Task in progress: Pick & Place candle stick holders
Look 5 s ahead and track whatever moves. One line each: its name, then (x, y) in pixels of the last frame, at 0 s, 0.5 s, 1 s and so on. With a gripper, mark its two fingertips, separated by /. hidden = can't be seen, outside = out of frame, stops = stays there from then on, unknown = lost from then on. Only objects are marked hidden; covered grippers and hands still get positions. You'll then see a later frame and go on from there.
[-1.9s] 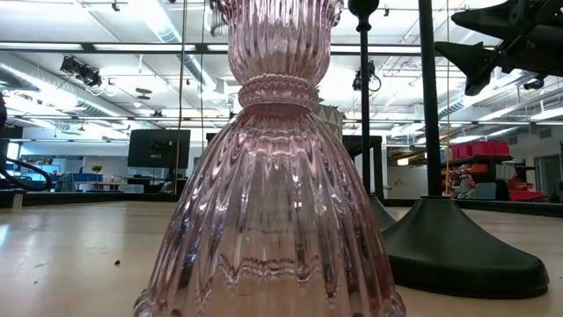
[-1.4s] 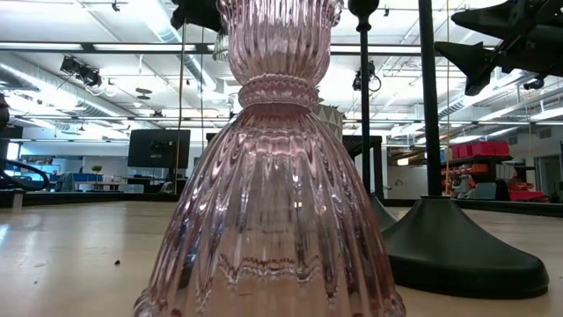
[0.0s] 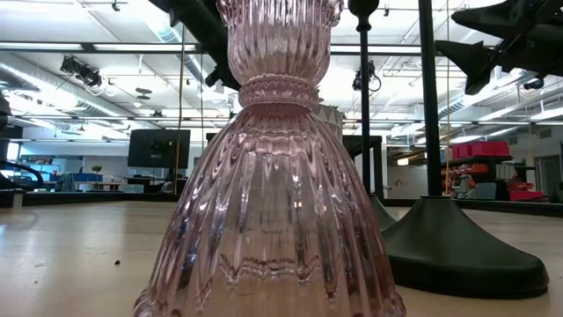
robot's left gripper: (258, 96)/(265, 93) (264, 107)/(270, 104) (266, 111)/(273, 108) (264, 113)/(273, 109) (261, 115)/(270, 112) (265, 111)/(275, 107) (267, 109)/(278, 103) (267, 81)/(276, 72) (269, 54)/(277, 42) (266, 47)/(272, 31) (266, 47)/(271, 31)
robot's right gripper: (450, 18)/(434, 44) (453, 6)/(437, 34) (454, 6)/(437, 34) (455, 6)/(437, 36) (455, 6)/(435, 37) outside outside outside/(419, 39) (402, 40)/(382, 76) (370, 18)/(352, 60) (355, 32)/(343, 65)

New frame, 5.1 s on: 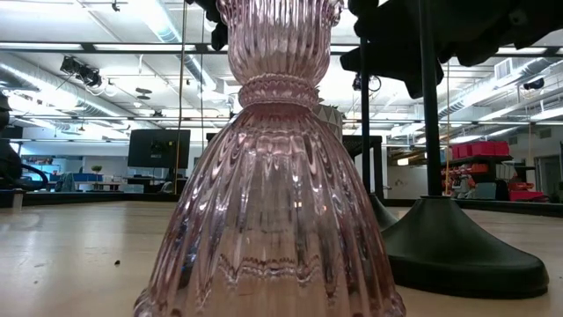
black metal candlestick holder: (366, 122) (364, 118) (362, 114) (349, 58) (344, 19) hidden hidden hidden hidden hidden hidden
robot's left gripper: (266, 47)/(271, 32) (266, 47)/(271, 32) (266, 47)/(271, 32) (266, 47)/(271, 32) (266, 47)/(272, 31) (278, 27)/(281, 6) outside outside stops
robot's right gripper: (354, 35)/(344, 63) (350, 51)/(349, 53) (344, 51)/(344, 52) outside outside outside outside outside outside outside outside

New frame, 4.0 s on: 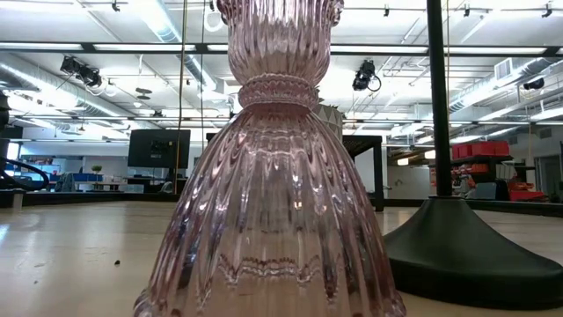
robot's left gripper: outside outside outside outside outside outside outside outside (284, 18)/(284, 18) (269, 34)/(269, 34) (272, 63)/(272, 63)

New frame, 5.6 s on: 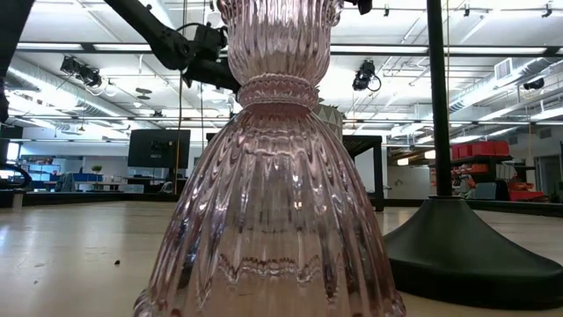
robot's left gripper: (276, 88)/(276, 88) (281, 99)/(281, 99) (282, 97)/(282, 97) (282, 99)/(282, 98) (282, 99)/(282, 98) (281, 97)/(282, 94) (274, 91)/(275, 84) (257, 83)/(258, 75) (251, 75)/(251, 68) (241, 90)/(241, 81) (244, 88)/(243, 78)
robot's right gripper: outside outside outside outside outside outside outside outside outside outside/(328, 13) outside

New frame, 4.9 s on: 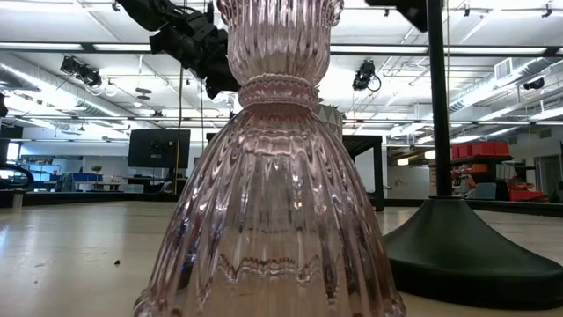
black metal candlestick holder: (452, 171) (452, 171) (452, 171) (452, 169) (460, 163) (478, 152) (461, 98) (399, 49) (360, 37) (348, 47) (346, 61)
robot's right gripper: outside/(370, 1) outside outside outside/(399, 17) outside outside outside outside outside (353, 4)/(353, 4) (351, 36)/(351, 36)

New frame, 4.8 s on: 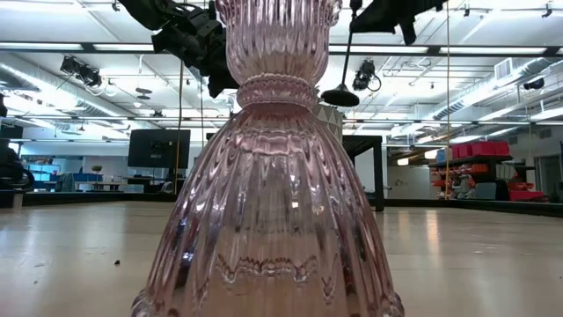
black metal candlestick holder: (346, 55) (347, 70) (340, 92) (339, 97) (337, 102) (335, 107) stops
robot's left gripper: (247, 86)/(247, 76) (248, 85)/(247, 75) (254, 82)/(253, 71) (257, 81)/(256, 71) (257, 81)/(256, 72) (257, 81)/(256, 72) (257, 82)/(256, 72) (257, 82)/(256, 72) (256, 84)/(256, 75) (256, 85)/(255, 76) (255, 89)/(256, 80)
robot's right gripper: (350, 26)/(350, 26) (349, 47)/(349, 47) (340, 71)/(340, 71) (336, 85)/(336, 85) (332, 89)/(332, 89) (332, 89)/(333, 90) (330, 88)/(333, 90) (328, 80)/(333, 83) (331, 65)/(334, 73) (351, 12)/(349, 26) outside

